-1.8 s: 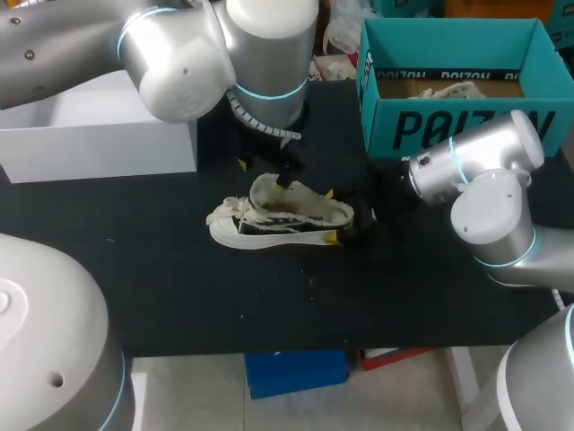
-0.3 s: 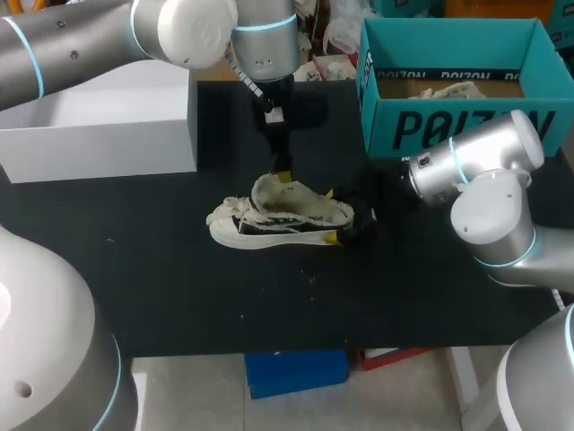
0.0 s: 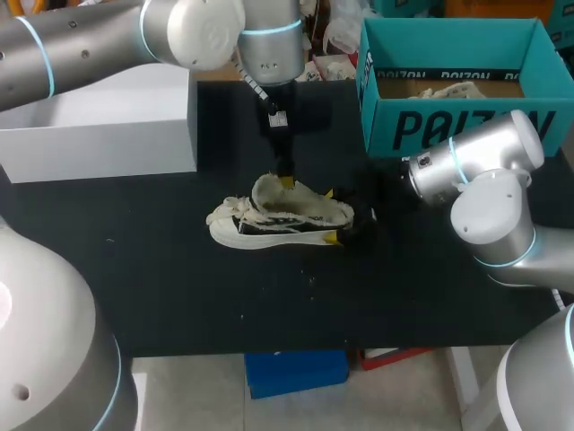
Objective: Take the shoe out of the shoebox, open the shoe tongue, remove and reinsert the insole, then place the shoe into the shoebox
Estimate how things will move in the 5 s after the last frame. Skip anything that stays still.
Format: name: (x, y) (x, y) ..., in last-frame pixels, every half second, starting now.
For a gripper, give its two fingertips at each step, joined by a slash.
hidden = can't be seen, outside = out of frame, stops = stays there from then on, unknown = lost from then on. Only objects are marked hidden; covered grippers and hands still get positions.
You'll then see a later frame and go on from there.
robot's left gripper: (291, 189)/(291, 189) (292, 202)/(292, 202) (294, 215)/(294, 215) (296, 225)/(296, 225) (299, 236)/(299, 236) (302, 237)/(302, 237) (297, 231)/(298, 240) (292, 232)/(294, 242) (284, 228)/(286, 240) (283, 221)/(284, 230) (281, 223)/(281, 226)

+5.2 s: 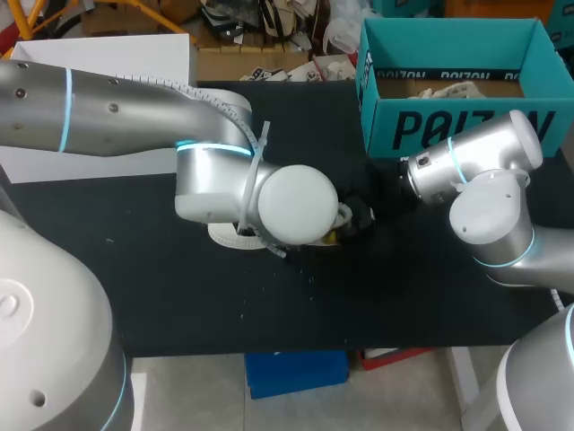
blue and white insole: hidden hidden (296, 215) (298, 210) (299, 207) (300, 203) (304, 200) (314, 187) (325, 159) (328, 142) (331, 133)
robot's left gripper: (282, 224)/(282, 227) (290, 225)/(290, 227) (291, 215)/(291, 217) (298, 209)/(299, 219) (312, 198)/(312, 207) (322, 191)/(322, 200) (328, 193)/(328, 196) (332, 177)/(333, 180) (345, 136)/(346, 139) (333, 126)/(333, 129) (335, 118)/(335, 121)

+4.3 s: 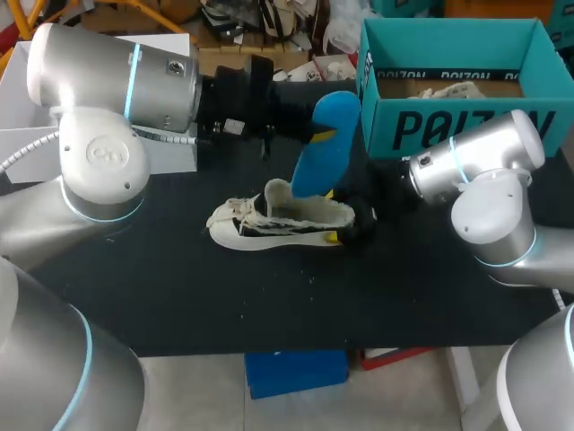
blue and white insole: (326, 145) (330, 136) (334, 128) (337, 119) stops
robot's left gripper: (335, 126)/(335, 129) (333, 123)/(333, 126) (332, 108)/(332, 110) (334, 87)/(334, 89) stops
robot's right gripper: (322, 238)/(321, 209) (322, 238)/(321, 209) (322, 238)/(321, 209) (322, 238)/(321, 209) (322, 239)/(320, 209) (339, 232)/(334, 196) (352, 222)/(343, 188) (348, 222)/(341, 187) (343, 222)/(338, 187) (335, 224)/(331, 189) (333, 223)/(329, 189)

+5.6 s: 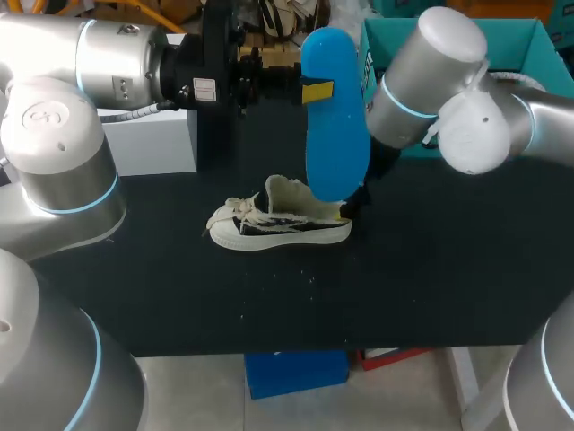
black and white canvas shoe: (282, 218) (282, 218) (282, 218) (282, 218) (282, 218) (282, 218) (282, 218) (282, 217) (282, 217) (287, 209) (302, 184)
robot's right gripper: (335, 220)/(333, 185) (338, 222)/(336, 187) (340, 228)/(338, 194) (340, 231)/(339, 197) (350, 211)/(345, 176) (333, 207)/(324, 172) (308, 207)/(299, 175) (297, 209)/(287, 178) (294, 198)/(291, 187) (292, 193)/(292, 192) (313, 168)/(313, 167)

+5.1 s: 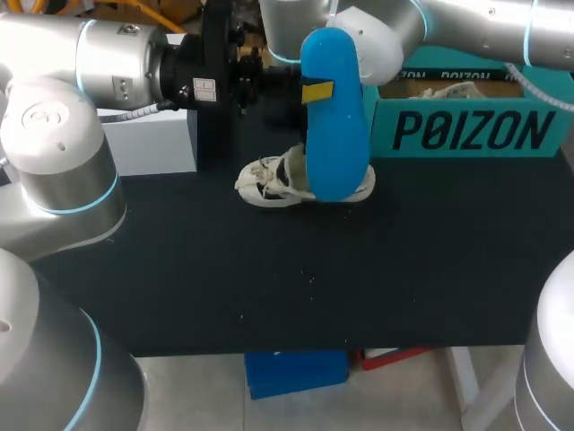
black and white canvas shoe: (305, 179) (310, 170) (311, 164) (305, 177) (308, 185) (313, 187) stops
robot's right gripper: (315, 161)/(315, 160) (318, 152)/(319, 152) (321, 148)/(322, 148) (316, 170)/(317, 170) (322, 180)/(323, 180) (326, 185)/(327, 185) (316, 168)/(344, 172) (320, 145)/(358, 161) (325, 146)/(359, 166) (336, 128)/(359, 160) (344, 123)/(351, 157)

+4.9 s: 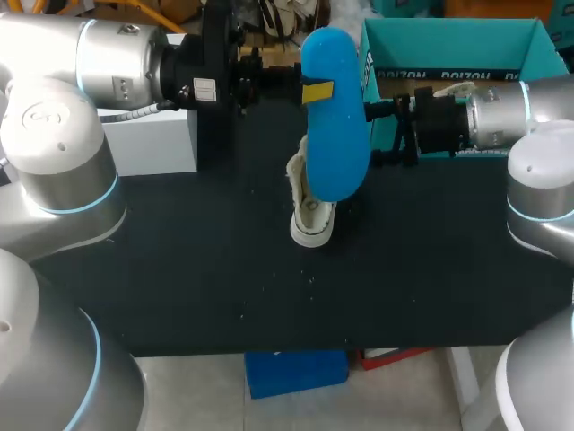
blue and white insole: (335, 115) (335, 115) (336, 116) (335, 129) (334, 144) (332, 159) (327, 170) (323, 181) (317, 193) (307, 205) (301, 210)
robot's left gripper: (332, 85)/(332, 88) (332, 85)/(332, 88) (334, 89)/(333, 92) (339, 125)/(339, 130) (340, 129)/(340, 134) (341, 168)/(340, 173) (329, 183)/(328, 187) (330, 193)/(328, 196) (320, 225)/(319, 227) (305, 233)/(304, 235) (303, 241)/(303, 242)

